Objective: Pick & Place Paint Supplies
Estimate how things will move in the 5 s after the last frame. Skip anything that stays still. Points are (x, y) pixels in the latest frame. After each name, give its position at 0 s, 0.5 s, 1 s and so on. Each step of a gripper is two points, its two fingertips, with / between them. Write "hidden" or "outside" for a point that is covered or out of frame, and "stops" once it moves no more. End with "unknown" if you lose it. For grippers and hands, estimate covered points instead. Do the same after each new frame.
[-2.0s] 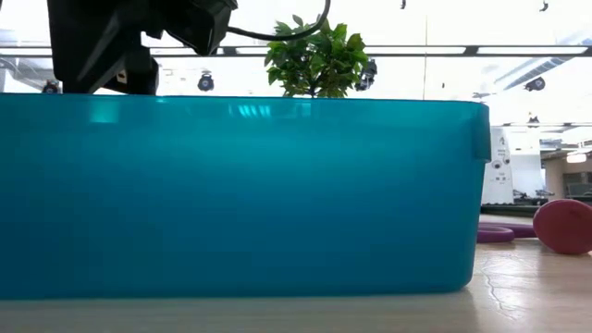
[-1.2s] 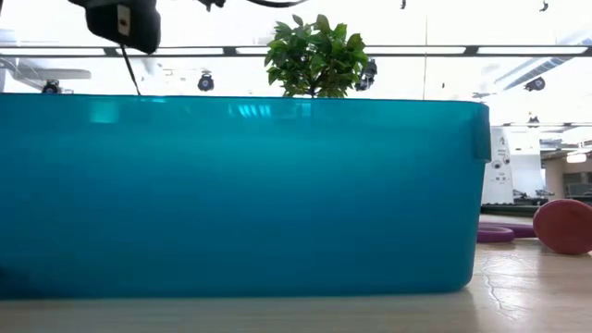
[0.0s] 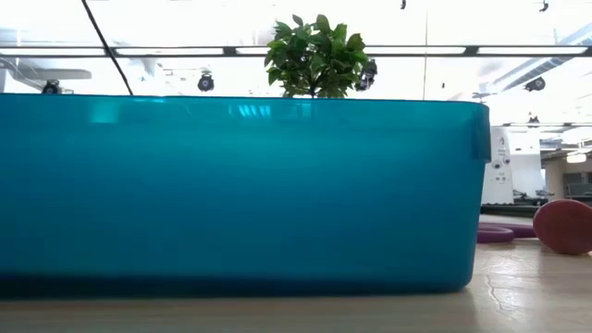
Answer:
teal plastic bin: (239, 195) (239, 195) (239, 195) (239, 195) (239, 195) (239, 195) (239, 195) (239, 195) (237, 195) (253, 196) (257, 196)

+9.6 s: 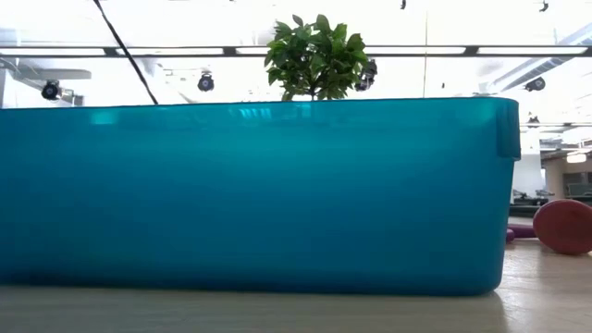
robot's left gripper: outside (136, 58)/(135, 57) (125, 37)/(125, 36) (120, 40)/(115, 32) outside outside outside outside outside outside outside

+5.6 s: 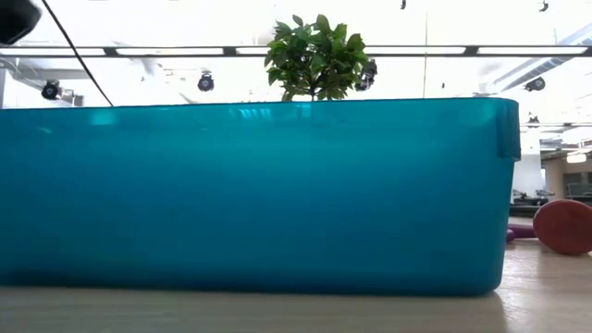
robot's left gripper: outside outside outside (223, 99)/(223, 97) (247, 147)/(248, 147) (239, 172)/(240, 172) (256, 189)/(259, 189) (264, 191)/(268, 190) (270, 198)/(274, 198) (272, 205)/(275, 206) (269, 207)/(270, 207)

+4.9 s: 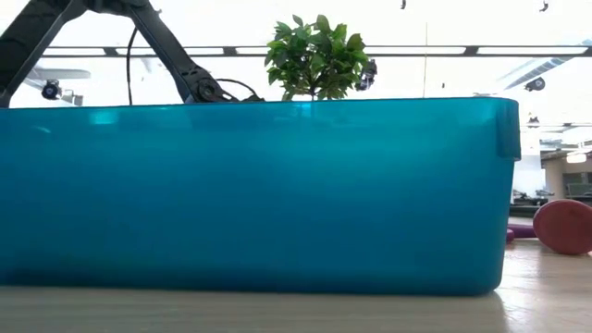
robot's left gripper: (268, 207)/(270, 208) (268, 208)/(268, 208) (268, 193)/(268, 193) (266, 153)/(266, 153) (269, 120)/(269, 120) (267, 100)/(267, 100) (258, 106)/(258, 106) (240, 120)/(240, 119) (204, 158)/(202, 153) (167, 184)/(163, 182) (161, 198)/(158, 199)

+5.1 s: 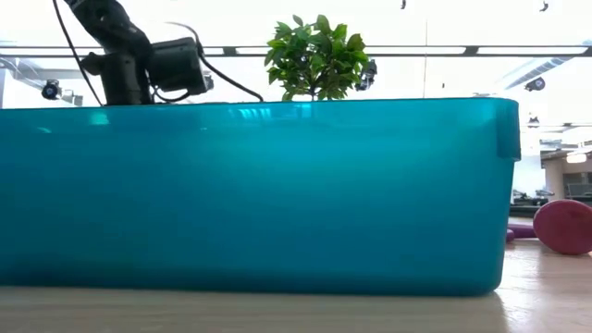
robot's left gripper: (162, 200)/(159, 200) (167, 206)/(166, 206) (167, 213)/(166, 213) (169, 222)/(169, 222) (178, 211)/(178, 211) (185, 193)/(185, 193) (168, 203)/(168, 202) (153, 213)/(152, 212) (153, 215)/(153, 215) (172, 200)/(172, 200) (193, 167)/(193, 167)

